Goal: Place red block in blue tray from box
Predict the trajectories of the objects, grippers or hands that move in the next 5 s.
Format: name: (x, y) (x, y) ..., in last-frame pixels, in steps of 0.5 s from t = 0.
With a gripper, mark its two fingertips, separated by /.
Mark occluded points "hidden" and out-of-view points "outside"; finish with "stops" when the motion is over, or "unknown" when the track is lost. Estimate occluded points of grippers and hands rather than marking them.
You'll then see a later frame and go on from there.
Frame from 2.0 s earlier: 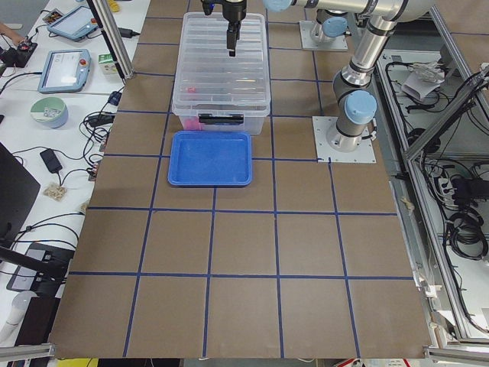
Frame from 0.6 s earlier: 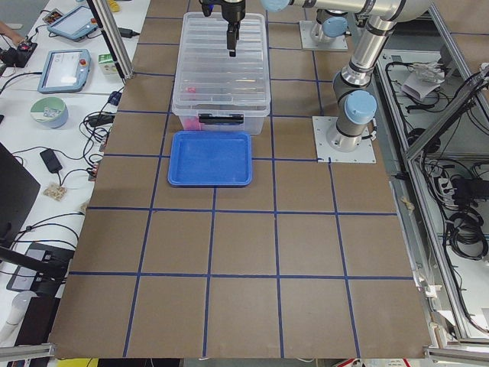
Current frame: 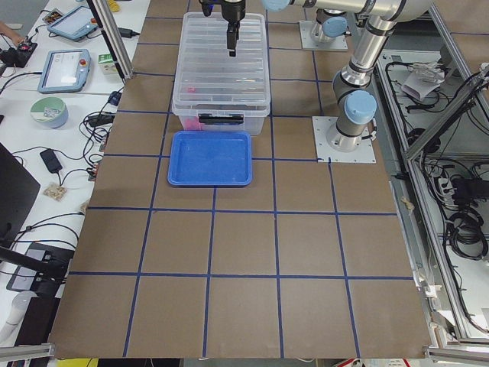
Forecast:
clear plastic lid: (222, 59) (223, 52) (223, 45) (223, 39) (224, 34) stops
left gripper: (232, 57)/(232, 53) (232, 57)/(232, 53) (232, 57)/(232, 53) (231, 60)/(231, 55) (230, 67)/(228, 61) (231, 77)/(228, 71) (233, 89)/(230, 84) (236, 102)/(233, 97) (238, 109)/(235, 104) (240, 112)/(237, 106) (243, 112)/(240, 106)

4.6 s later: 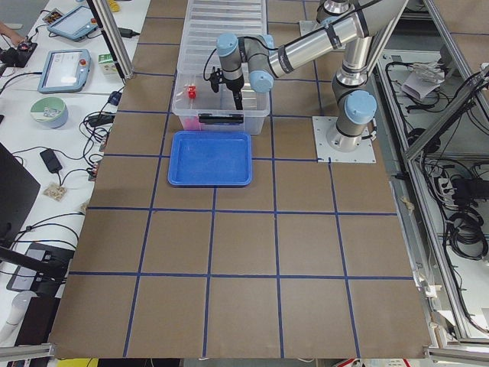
clear plastic lid: (225, 31) (225, 31) (225, 31) (225, 31) (225, 31) (225, 31) (225, 31) (225, 31) (225, 31) (224, 36) (224, 42)
red block: hidden hidden hidden hidden hidden hidden (229, 104) (224, 89) (222, 116) (220, 134) (218, 148)
left gripper: (240, 112)/(238, 106) (244, 112)/(241, 106) (246, 112)/(243, 107) (245, 114)/(241, 109) (243, 116)/(240, 111) (240, 114)/(236, 109) (235, 105)/(232, 101) (229, 93)/(228, 89) (223, 119)/(222, 114) (220, 137)/(220, 131) (218, 150)/(218, 145)

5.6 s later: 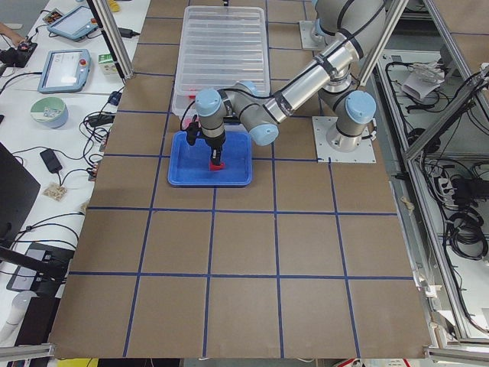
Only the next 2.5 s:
clear plastic lid: (223, 50) (223, 55) (222, 60) stops
left gripper: (216, 166)/(216, 161) (219, 130)/(219, 125) (222, 94)/(222, 89) (225, 71)/(225, 67) (228, 59)/(228, 55) (228, 59)/(228, 55)

